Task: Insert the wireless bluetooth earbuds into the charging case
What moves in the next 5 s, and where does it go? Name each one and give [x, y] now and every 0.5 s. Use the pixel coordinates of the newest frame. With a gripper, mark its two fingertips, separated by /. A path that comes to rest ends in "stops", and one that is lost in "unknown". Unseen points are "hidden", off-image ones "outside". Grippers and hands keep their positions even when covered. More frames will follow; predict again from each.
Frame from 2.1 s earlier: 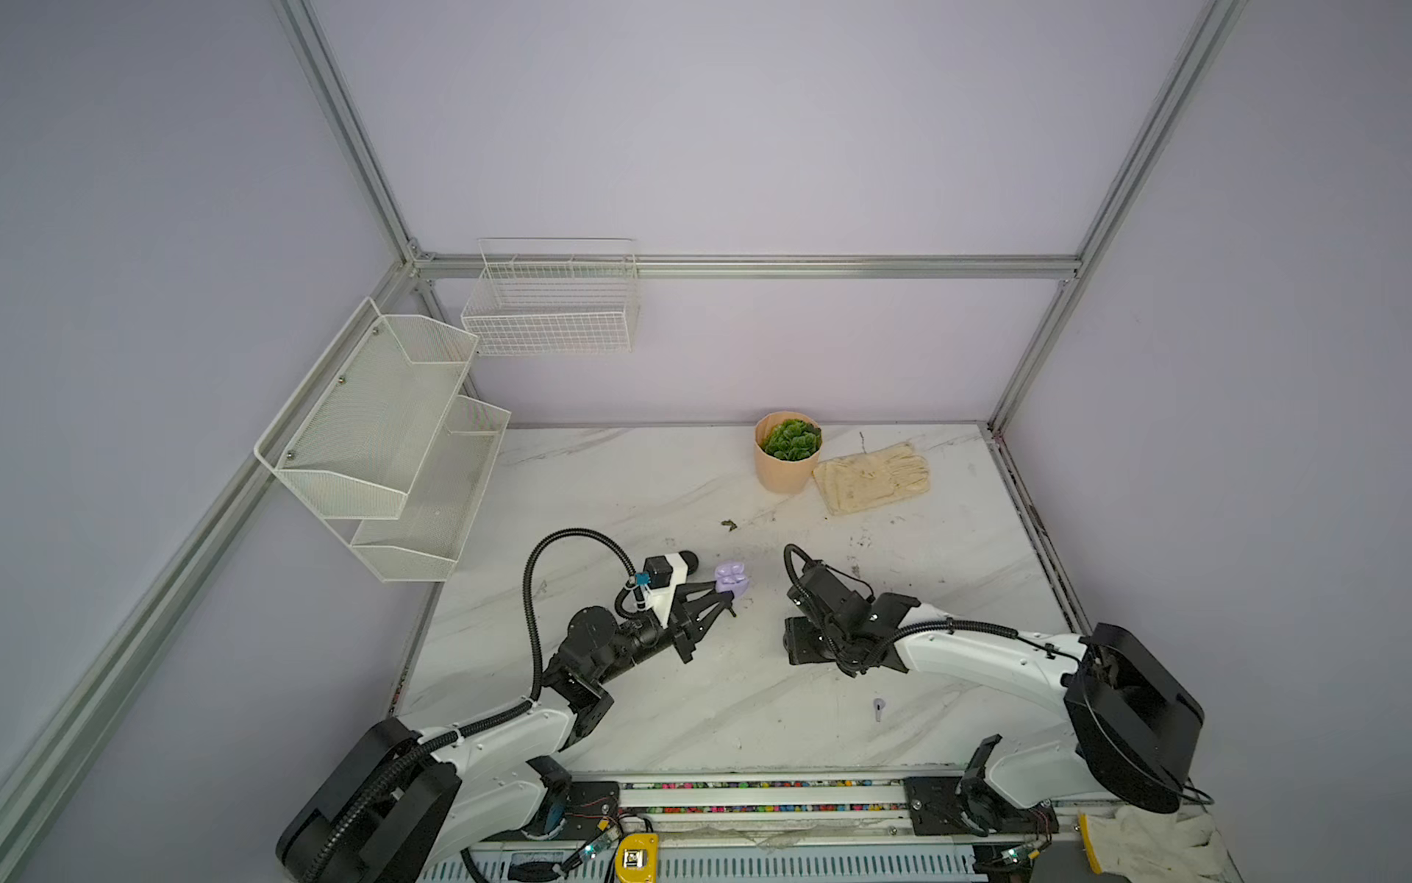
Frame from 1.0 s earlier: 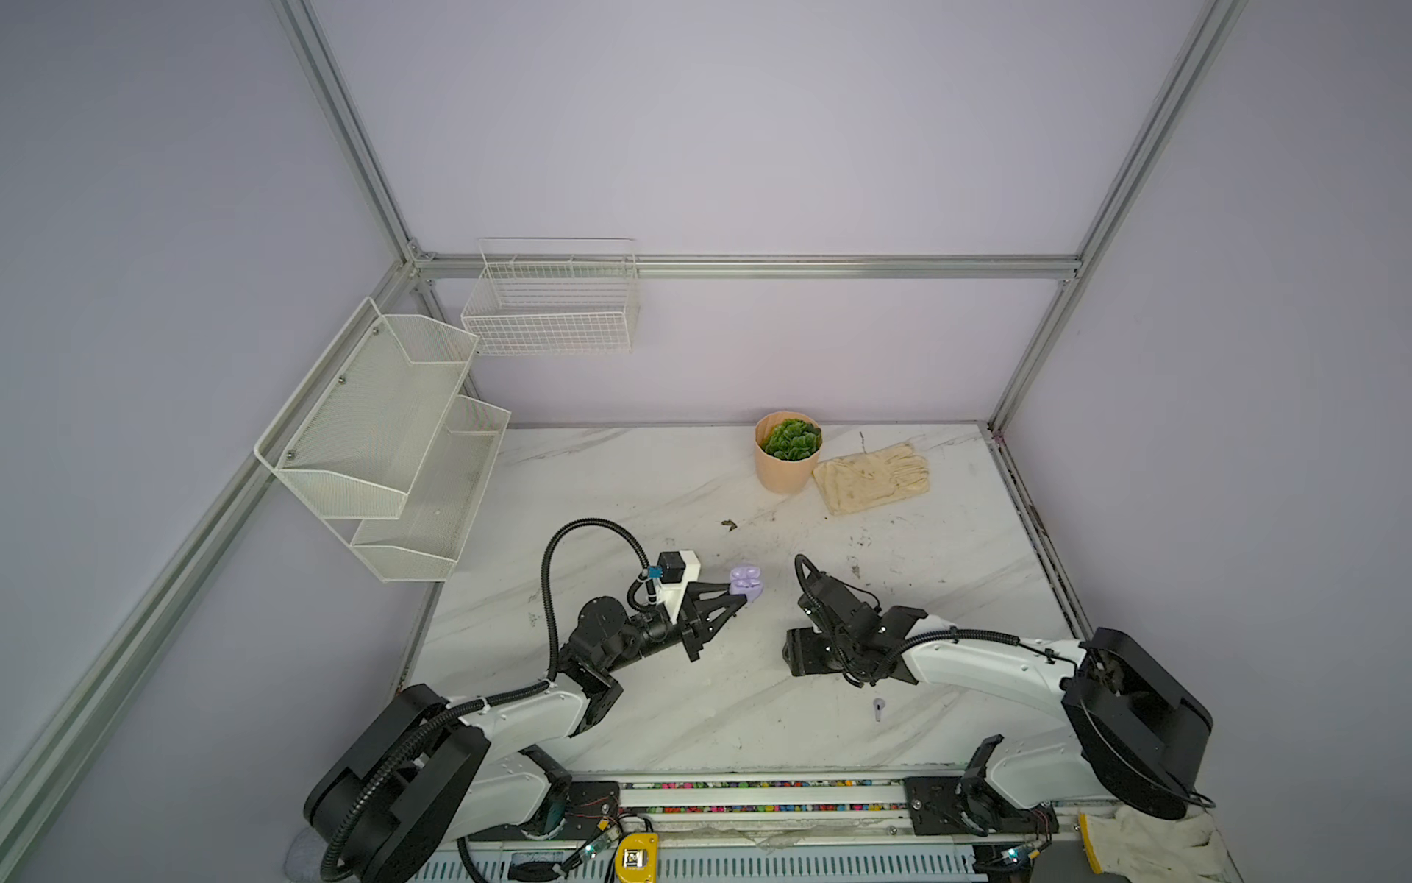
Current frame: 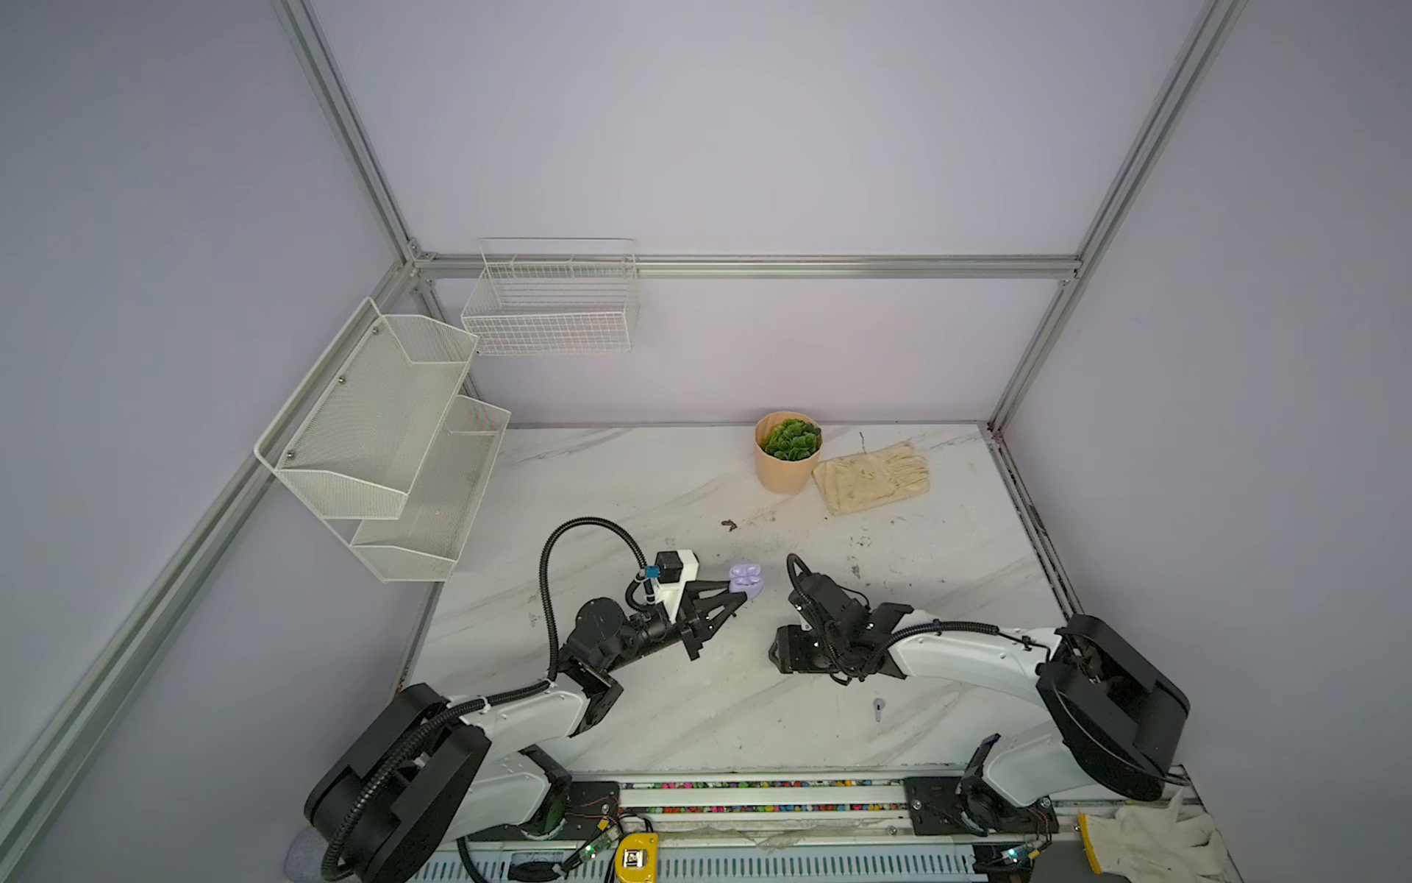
robot's right gripper: [771, 655]/[797, 656] [795, 629]/[815, 629] [789, 635]/[807, 635] [788, 641]/[804, 641] [790, 639]/[802, 639] [791, 637]/[802, 638] [793, 637]/[803, 637] [798, 636]/[808, 636] [806, 618]/[816, 618] [817, 592]/[827, 591] [826, 557]/[835, 555]

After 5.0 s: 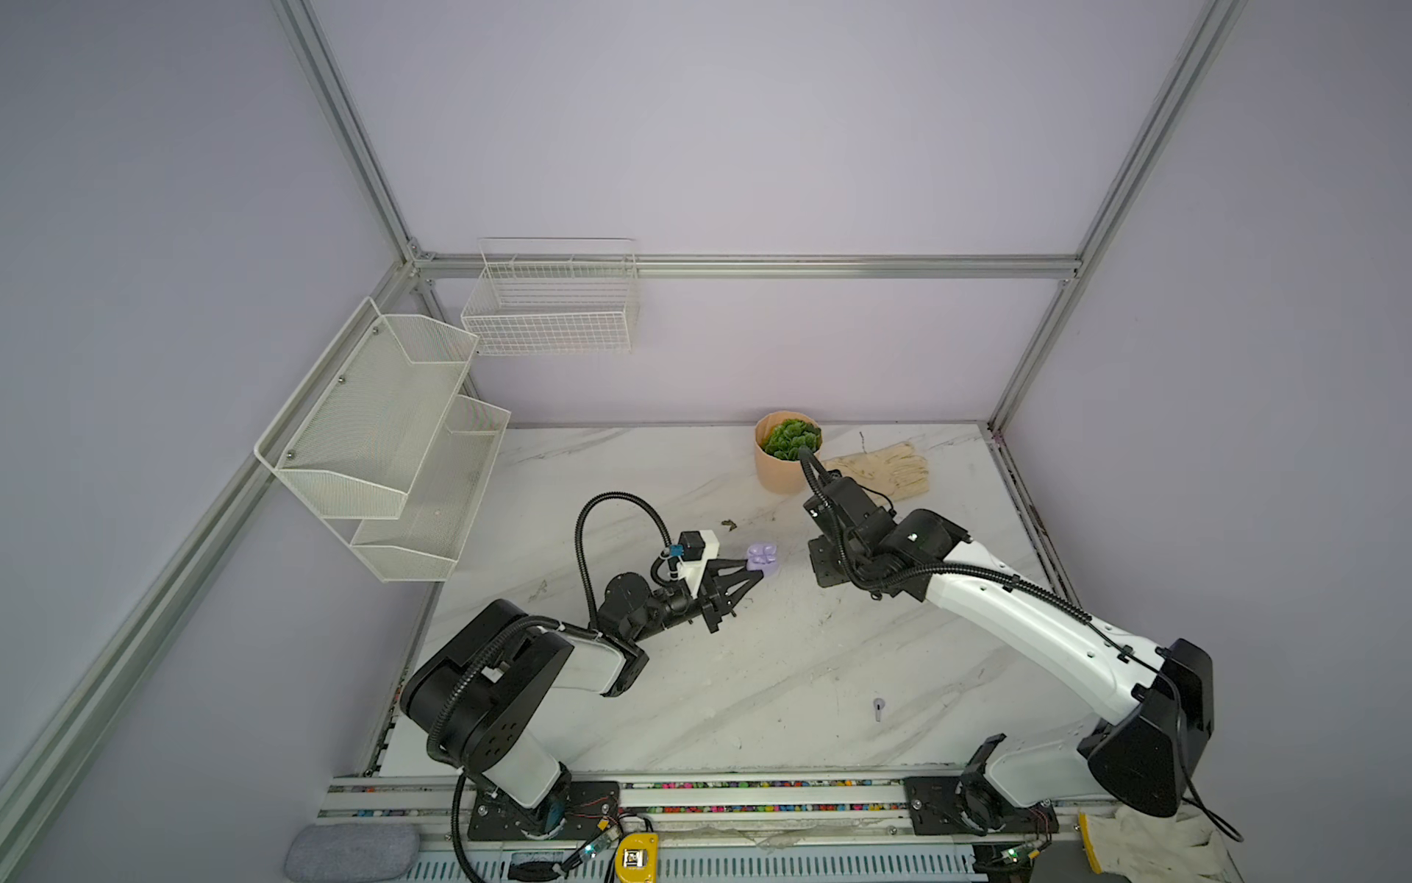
robot's right gripper: [827, 554]/[837, 552] [806, 525]/[815, 521] [778, 538]/[786, 532] [772, 536]/[779, 531] [769, 539]/[777, 534] [767, 545]/[774, 540] [765, 544]/[772, 539] [758, 552]/[765, 547] [749, 551]/[769, 536] [772, 546]/[789, 536] [763, 539]/[770, 535]

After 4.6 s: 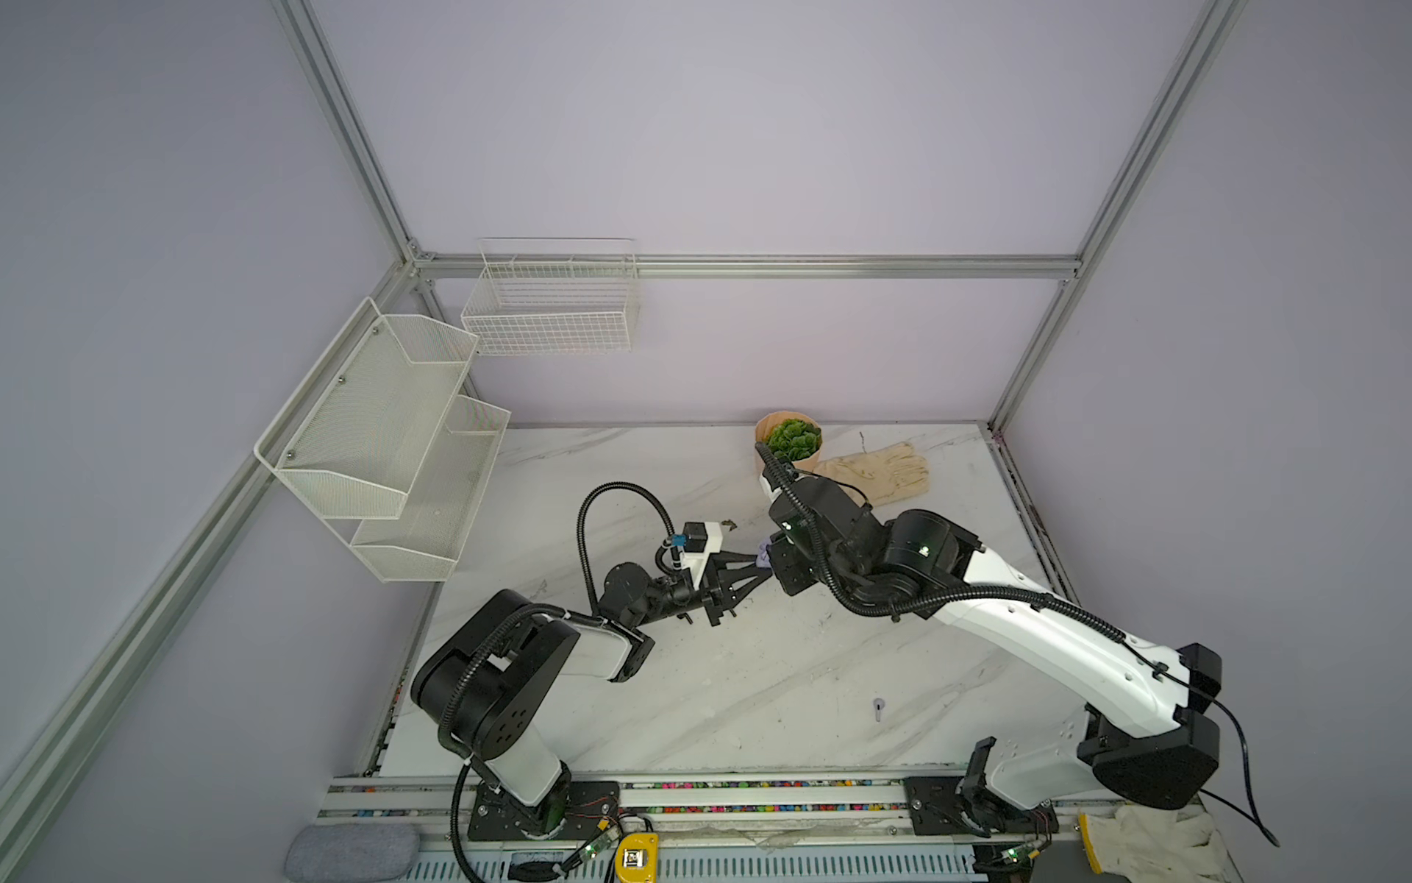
robot's right gripper: [775, 544]/[790, 536] [762, 540]/[767, 537] [764, 542]/[764, 542] [762, 550]/[763, 550] [763, 551]/[764, 551] [821, 528]/[844, 525] [870, 673]/[897, 682] [863, 694]/[886, 702] stops

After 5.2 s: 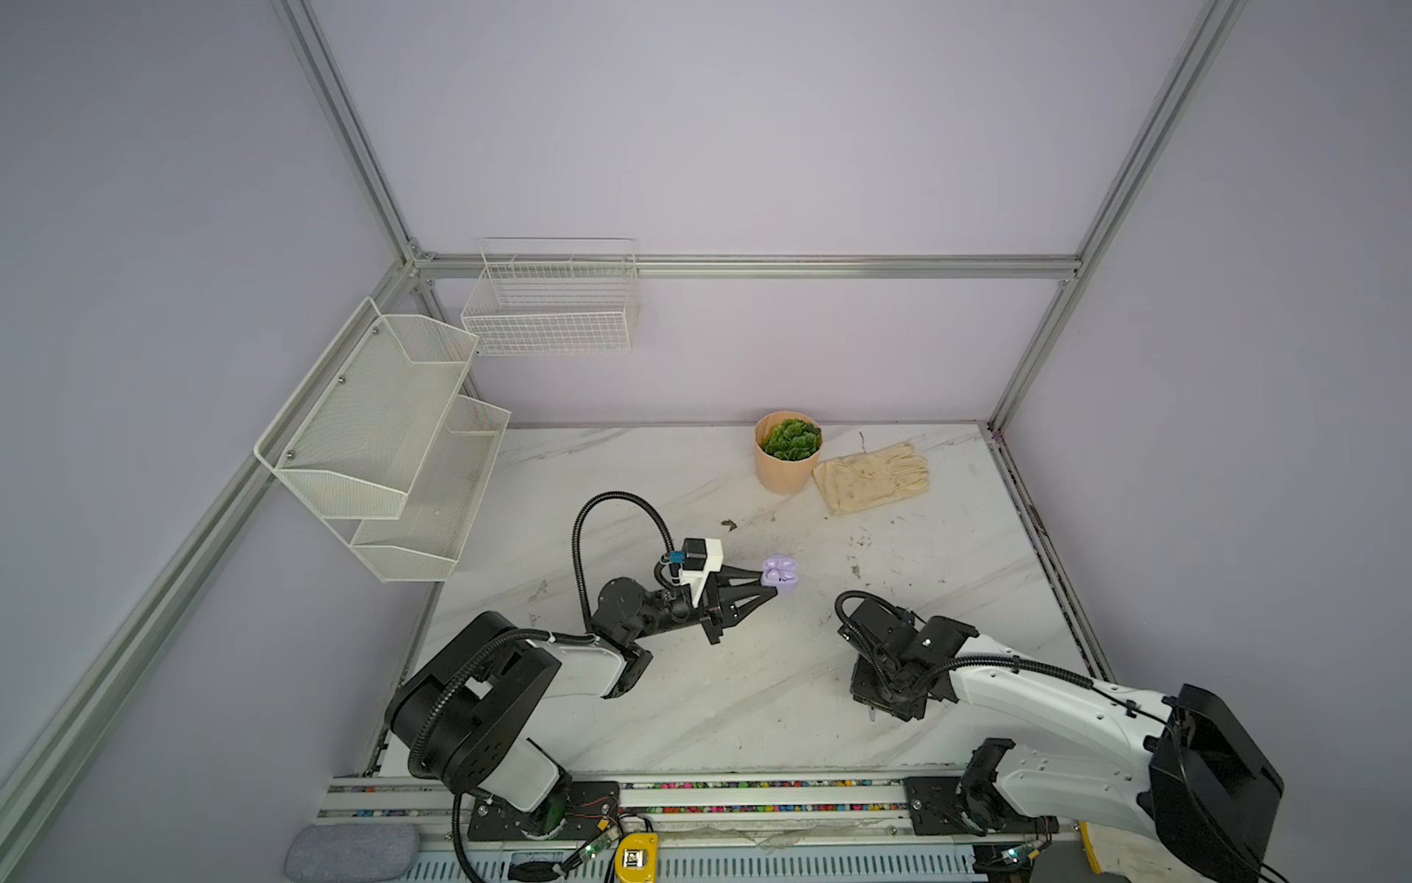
purple earbud: [874, 709] hidden hidden hidden hidden hidden [830, 660] [830, 660] hidden hidden hidden
robot's right gripper: [862, 691]/[883, 699] [863, 697]/[883, 705] [860, 701]/[873, 706] [858, 700]/[869, 704] [832, 670]/[842, 674] [821, 653]/[832, 658] [824, 639]/[844, 644] [829, 663]/[854, 663] [818, 668]/[838, 668] [814, 674]/[831, 675] [810, 663]/[829, 662]

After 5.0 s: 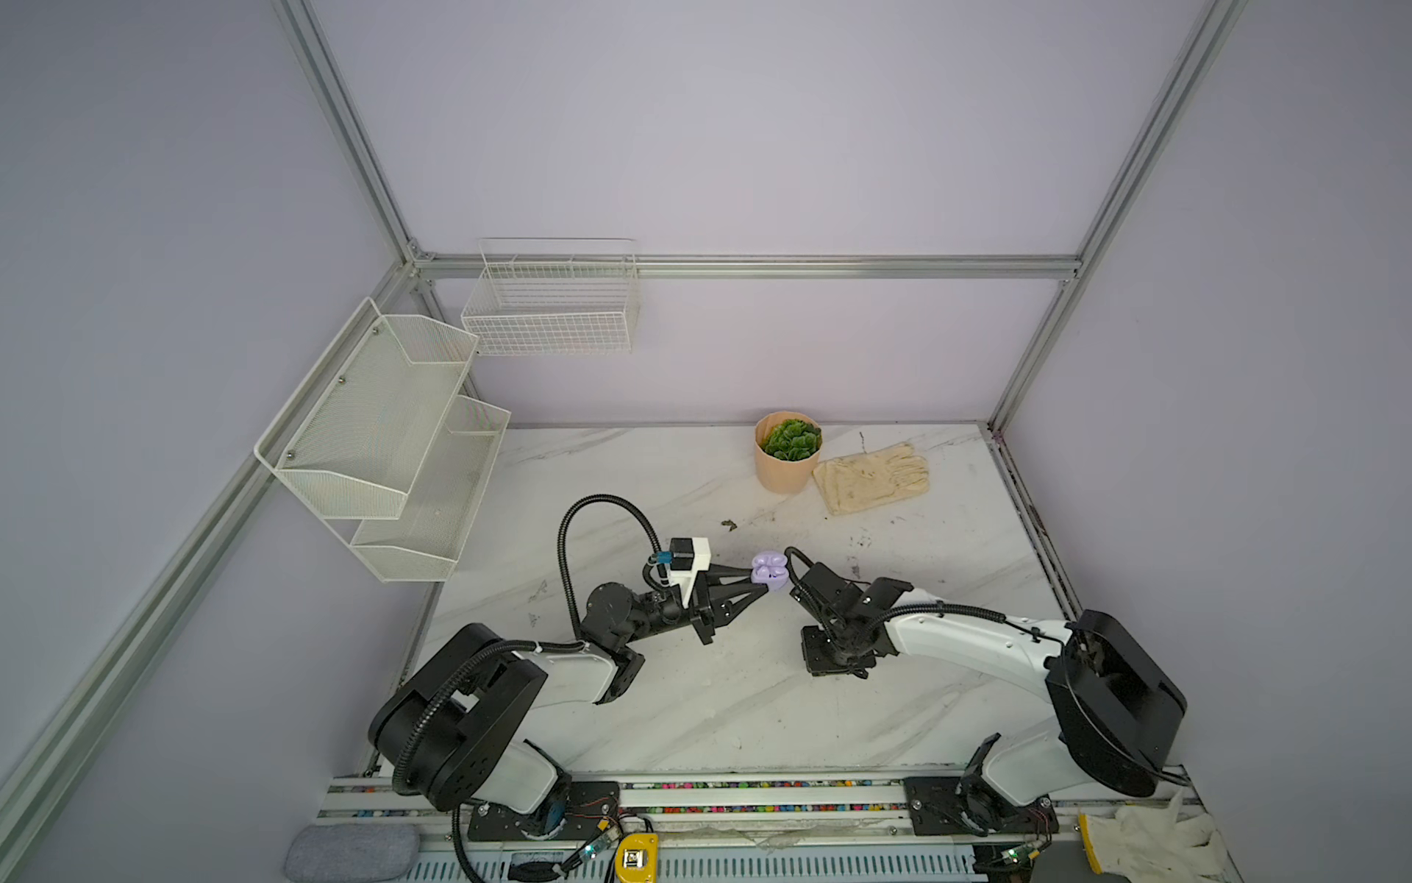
purple charging case: [770, 570] [770, 570] [770, 570] [768, 566] [766, 556] [768, 530] stops
purple earbud: [763, 574] [763, 574] [763, 574] [761, 570] [759, 560] [761, 534] stops
purple earbud: hidden hidden hidden hidden hidden [797, 486] [792, 501] [782, 511] stops
robot's left gripper: [764, 577]/[766, 586] [764, 577]/[766, 586] [764, 577]/[766, 586] [764, 575]/[766, 585] [757, 566]/[759, 575] [761, 537]/[764, 546] stops
robot's right gripper: [810, 663]/[829, 662] [813, 664]/[827, 662] [813, 663]/[822, 663] [818, 651]/[826, 651] [816, 543]/[823, 543] [796, 477]/[800, 478] [795, 492]/[796, 495] [783, 504]/[784, 508] stops

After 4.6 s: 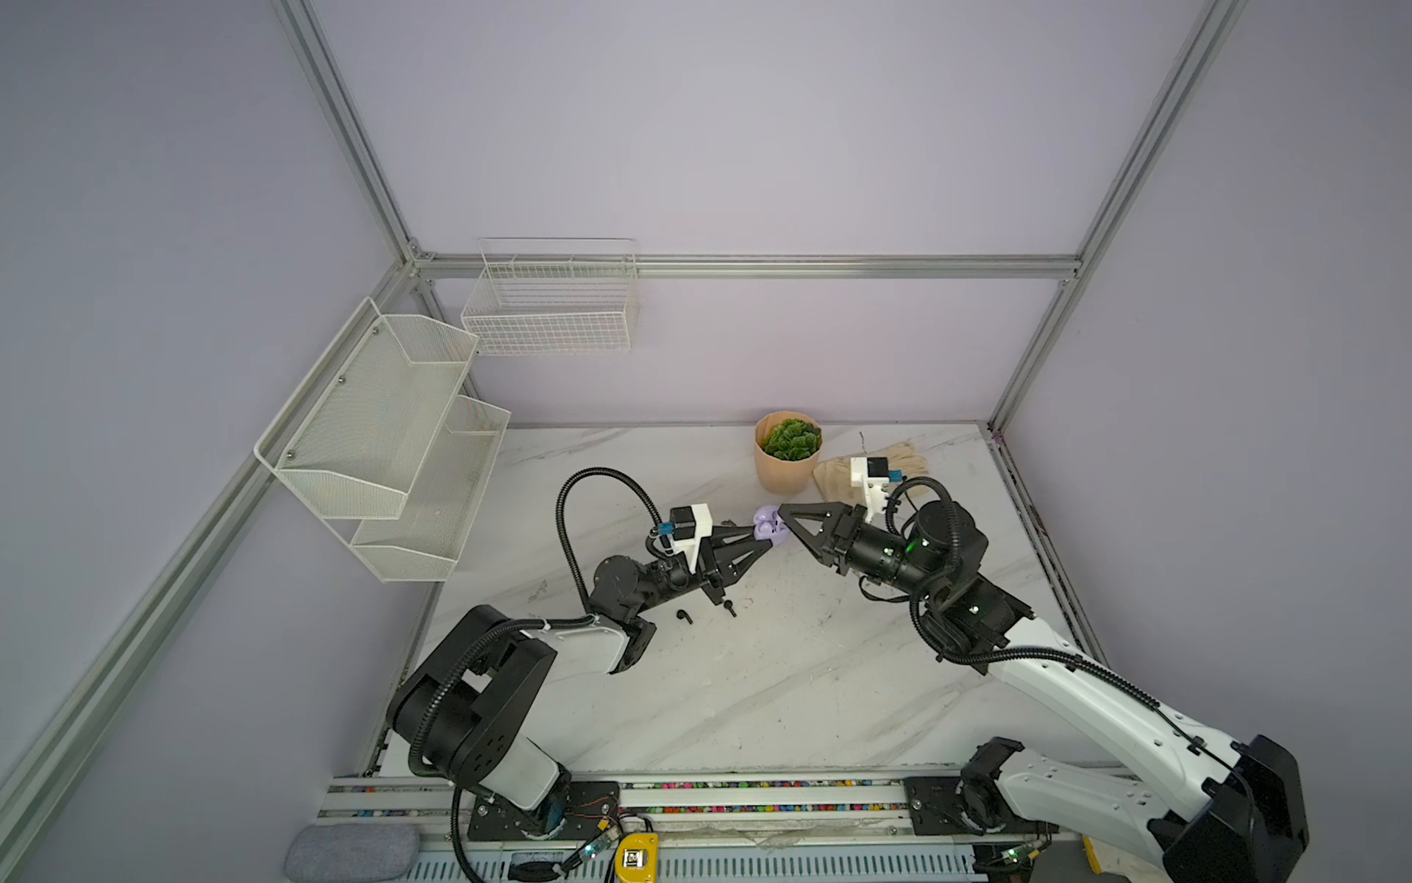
purple charging case: [770, 523] [770, 522] [770, 521] [772, 532] [774, 543] [777, 554] [781, 562] [784, 570] [792, 574] [801, 581] [808, 583]
purple earbud: [763, 530] [763, 529] [763, 528] [766, 538] [768, 548] [770, 558] hidden hidden hidden hidden hidden
purple earbud: [779, 519] [779, 519] [779, 519] [780, 532] [780, 545] [781, 558] hidden hidden hidden hidden hidden
robot's left gripper: [765, 531]/[769, 540] [765, 530]/[768, 540] [765, 530]/[768, 539] [765, 531]/[768, 540] [770, 552]/[771, 562] [771, 556]/[772, 567] [770, 558]/[771, 569] [758, 570]/[761, 574] [785, 580]/[791, 581] [797, 585]/[803, 584] [801, 588]/[815, 585]
robot's right gripper: [780, 511]/[781, 515] [781, 511]/[782, 515] [782, 508]/[786, 515] [803, 478]/[816, 483] [783, 530]/[796, 527] [773, 541]/[780, 538] [770, 547]/[777, 543] [812, 535]/[833, 532] [832, 545]/[857, 550] [820, 552]/[844, 558] [822, 551]/[846, 558]

